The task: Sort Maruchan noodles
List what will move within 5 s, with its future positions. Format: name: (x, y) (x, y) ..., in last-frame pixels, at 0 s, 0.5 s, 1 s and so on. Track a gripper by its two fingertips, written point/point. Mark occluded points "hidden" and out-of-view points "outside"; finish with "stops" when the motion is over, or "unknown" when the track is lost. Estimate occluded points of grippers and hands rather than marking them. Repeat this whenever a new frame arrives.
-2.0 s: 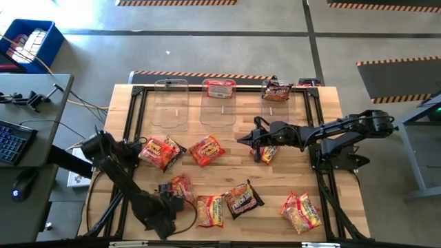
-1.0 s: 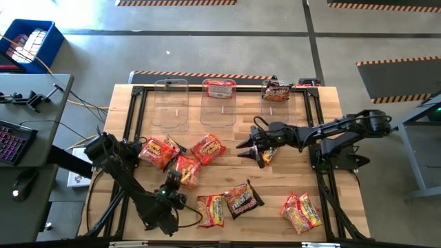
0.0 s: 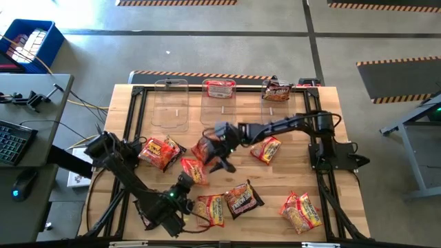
red noodle packet: (195, 172) (195, 166) (190, 165) (186, 170) (190, 174) (192, 174) (196, 174) (202, 175) (211, 177) (215, 178) (215, 178)
robot's left gripper: (194, 181)/(194, 181) (198, 171)/(198, 171) (199, 164)/(199, 164) (189, 173)/(189, 173) (172, 173)/(173, 176) (177, 163)/(178, 172) (183, 164)/(183, 167) (196, 160)/(196, 161) (207, 158)/(207, 158) (210, 158)/(210, 158) (210, 158)/(210, 158)
robot's right gripper: (209, 174)/(204, 166) (211, 174)/(209, 164) (205, 171)/(205, 160) (211, 172)/(210, 161) (213, 172)/(212, 161) (214, 172)/(212, 161) (216, 177)/(214, 166) (222, 166)/(221, 156) (220, 165)/(220, 159) (218, 169)/(218, 165) (218, 173)/(218, 171)

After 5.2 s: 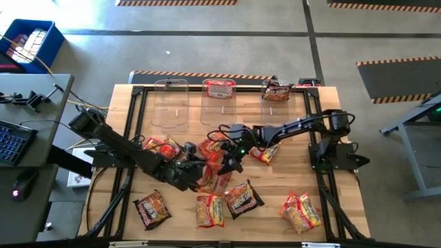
red noodle packet: (216, 178) (220, 164) (217, 158) (214, 155) (213, 148) (206, 133) (187, 108) (176, 92) (177, 89) (177, 86) (176, 83)
robot's left gripper: (208, 159)/(208, 161) (199, 166)/(199, 169) (204, 153)/(206, 162) (208, 149)/(210, 161) (212, 145)/(212, 154) (204, 136)/(204, 140) (178, 100)/(178, 104) (167, 87)/(167, 91) (170, 87)/(170, 91) (174, 82)/(174, 86) (174, 83)/(174, 87)
robot's right gripper: (219, 174)/(218, 171) (226, 163)/(225, 158) (224, 161)/(223, 155) (221, 158)/(220, 152) (220, 152)/(220, 146) (219, 146)/(220, 138) (221, 140)/(222, 133) (223, 138)/(223, 136) stops

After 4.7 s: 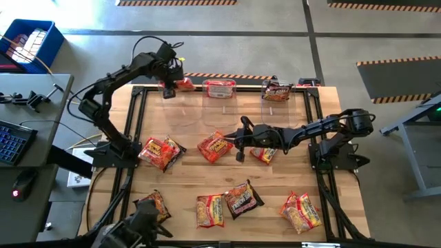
robot's left gripper: (175, 83)/(175, 86) (172, 80)/(172, 83) (174, 85)/(175, 88) (175, 85)/(175, 90) (175, 82)/(176, 88) (176, 79)/(177, 86) (177, 80)/(177, 88) (177, 74)/(178, 83) stops

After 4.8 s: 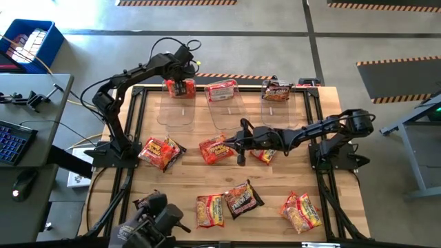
red noodle packet: (180, 88) (180, 96) (179, 104) (179, 107) (178, 108) (178, 108) (178, 109) (178, 109) (178, 110) (178, 107) (178, 105)
robot's left gripper: (179, 74)/(181, 83) (185, 85)/(186, 89) (190, 111)/(190, 112) (183, 112)/(183, 115) (184, 109)/(185, 115) (181, 97)/(182, 101) (180, 107)/(180, 113) (179, 102)/(180, 107) (181, 115)/(181, 115) (183, 117)/(183, 117) (184, 110)/(184, 110)

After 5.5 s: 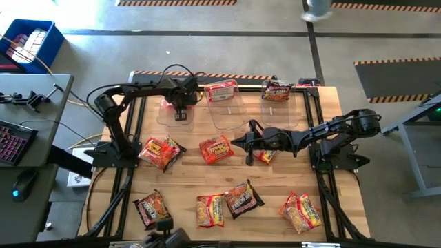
red noodle packet: (177, 102) (181, 90) (181, 88) (182, 87) (182, 91) (181, 98) (179, 105) (178, 108) (177, 105) stops
robot's left gripper: (182, 105)/(182, 105) (183, 88)/(183, 88) (183, 80)/(183, 80) (185, 78)/(185, 78) (184, 80)/(184, 80) (182, 85)/(182, 85) (184, 110)/(185, 112) (184, 121)/(184, 121) (184, 104)/(184, 104) (181, 104)/(181, 104) (177, 110)/(177, 110)

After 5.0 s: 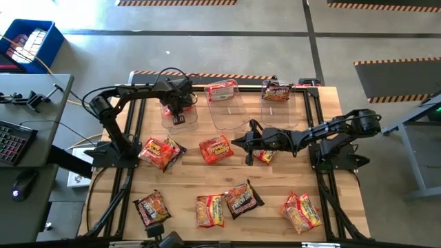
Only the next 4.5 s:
red noodle packet: (178, 105) (176, 97) (174, 90) (173, 88) (172, 88) (170, 88) (170, 88) (172, 97) (173, 109) (174, 109)
clear plastic bin: (178, 107) (176, 106) (173, 105) stops
robot's left gripper: (177, 110)/(177, 110) (174, 103)/(174, 103) (173, 83)/(173, 83) (171, 81)/(173, 84) (170, 79)/(173, 83) (171, 80)/(171, 80) (172, 80)/(172, 80) (174, 88)/(175, 90) (176, 95)/(176, 96) (177, 101)/(179, 105)

